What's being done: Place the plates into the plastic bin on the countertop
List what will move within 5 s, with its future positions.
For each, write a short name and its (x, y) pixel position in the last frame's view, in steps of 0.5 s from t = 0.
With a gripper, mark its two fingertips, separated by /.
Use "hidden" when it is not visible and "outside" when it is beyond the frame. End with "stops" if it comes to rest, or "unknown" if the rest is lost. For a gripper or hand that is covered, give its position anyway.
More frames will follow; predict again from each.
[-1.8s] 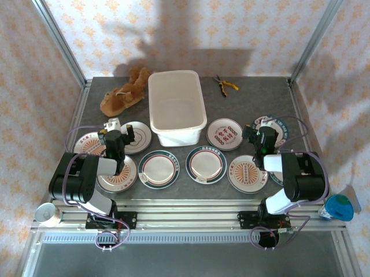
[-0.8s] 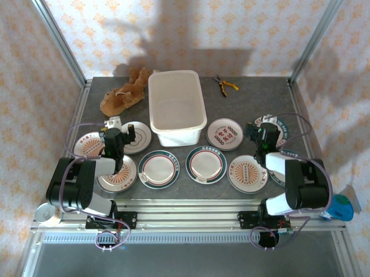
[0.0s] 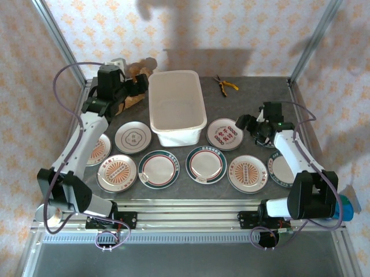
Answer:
white plastic bin: (177, 107) (177, 107) (177, 107) (177, 107) (177, 107) (177, 107) (177, 107) (177, 107) (177, 107) (178, 108) (184, 109)
white plate with red characters: (225, 134) (225, 134) (225, 134) (224, 134) (224, 133) (223, 130) (227, 107) (231, 84) (211, 76) (182, 79) (182, 87)
robot's left gripper: (121, 82)/(143, 78) (131, 96)/(152, 93) (132, 96)/(152, 93) (133, 96)/(154, 93) (134, 95)/(155, 91) (133, 93)/(154, 88) (130, 99)/(151, 93) (119, 111)/(137, 102) (122, 116)/(139, 111) (132, 122)/(149, 120) (142, 126)/(159, 125)
robot's right gripper: (239, 124)/(253, 133) (235, 136)/(246, 144) (236, 137)/(244, 143) (236, 137)/(243, 141) (238, 138)/(241, 140) (240, 134)/(241, 134) (247, 126)/(247, 126) (259, 103)/(259, 103) (226, 78)/(226, 78) (197, 86)/(197, 86) (198, 92)/(198, 92)

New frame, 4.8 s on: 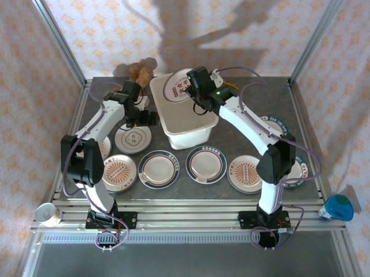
white plate with red characters: (181, 85) (184, 91) (182, 94) (181, 102) (180, 109) stops
robot's left gripper: (139, 125)/(156, 124) (145, 126)/(162, 124) (131, 114)/(149, 111) (125, 112)/(143, 109) (123, 113)/(141, 110) (123, 115)/(141, 112) (123, 116)/(141, 113) (125, 116)/(143, 113) (128, 110)/(145, 106) (136, 104)/(153, 101) (136, 103)/(153, 99)
robot's right gripper: (196, 91)/(196, 91) (199, 96)/(199, 96) (196, 100)/(196, 100) (190, 105)/(190, 105) (189, 114)/(189, 114) (187, 117)/(187, 117) (185, 111)/(192, 122) (180, 93)/(196, 106) (181, 89)/(199, 89) (223, 120)/(236, 122) (221, 144)/(230, 146)

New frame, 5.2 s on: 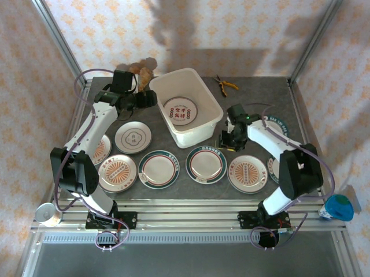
plate with green and red rim: (206, 165) (206, 165) (207, 164) (207, 164) (207, 165) (206, 166) (203, 162) (202, 161) (201, 161) (206, 158) (213, 152)
robot's right gripper: (219, 147)/(228, 149) (219, 152)/(227, 153) (218, 155)/(226, 156) (219, 156)/(225, 157) (217, 156)/(225, 157) (216, 156)/(224, 157) (217, 159)/(223, 159) (218, 160)/(222, 160) (219, 160)/(221, 160) (221, 160)/(221, 160) (223, 157)/(223, 157)

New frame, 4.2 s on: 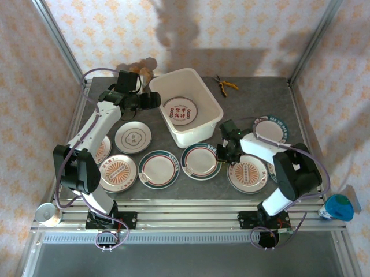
plate with green and red rim: (201, 162) (209, 156) (216, 150) (224, 140) (230, 115) (235, 90) (220, 81) (190, 83) (183, 90) (182, 98) (180, 104)
robot's left gripper: (140, 103)/(157, 101) (140, 102)/(157, 100) (140, 100)/(158, 97) (141, 97)/(158, 95) (139, 96)/(157, 93) (133, 96)/(150, 92) (129, 101)/(146, 96) (126, 106)/(143, 101) (123, 108)/(140, 103) stops
robot's right gripper: (220, 160)/(221, 161) (221, 159)/(221, 159) (227, 155)/(227, 155) (241, 144)/(241, 144) (256, 127)/(256, 127) (261, 95)/(261, 95) (228, 75)/(228, 75) (199, 88)/(199, 88) (198, 97)/(198, 98) (193, 104)/(193, 104) (190, 110)/(190, 110)

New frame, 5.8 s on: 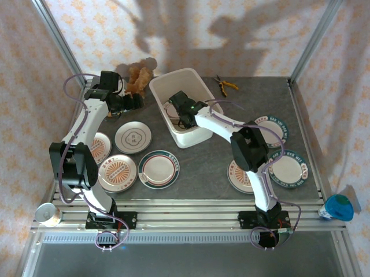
robot's left gripper: (123, 109)/(140, 104) (123, 112)/(140, 107) (124, 111)/(140, 105) (126, 118)/(142, 111) (134, 127)/(150, 120) (135, 128)/(151, 121) (135, 130)/(151, 123) (134, 131)/(151, 125) stops
robot's right gripper: (186, 115)/(187, 117) (181, 109)/(189, 122) (180, 98)/(193, 111) (183, 93)/(200, 99) (190, 127)/(204, 129) (185, 154)/(192, 154) (178, 163)/(184, 163) (175, 164)/(181, 165) (175, 165)/(180, 166) (173, 165)/(177, 165) (174, 165)/(175, 165)

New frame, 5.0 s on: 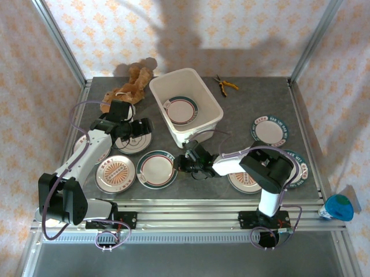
plate with green and red rim: (157, 170) (158, 170) (171, 168) (196, 163) (223, 150) (241, 124) (234, 89) (199, 80) (183, 90) (181, 96) (180, 103)
robot's left gripper: (133, 133)/(150, 128) (133, 133)/(150, 127) (135, 134)/(151, 128) (140, 132)/(156, 127) (143, 127)/(160, 121) (139, 110)/(157, 105) (137, 98)/(153, 92) (142, 95)/(157, 88) (143, 96)/(157, 89) (141, 98)/(155, 91) (140, 100)/(154, 93)
robot's right gripper: (174, 165)/(175, 165) (176, 165)/(176, 165) (188, 164)/(188, 164) (215, 157)/(215, 157) (240, 158)/(240, 158) (263, 131)/(263, 131) (255, 90)/(255, 90) (211, 83)/(211, 83) (197, 90)/(197, 90) (192, 97)/(192, 98) (192, 106)/(192, 106)

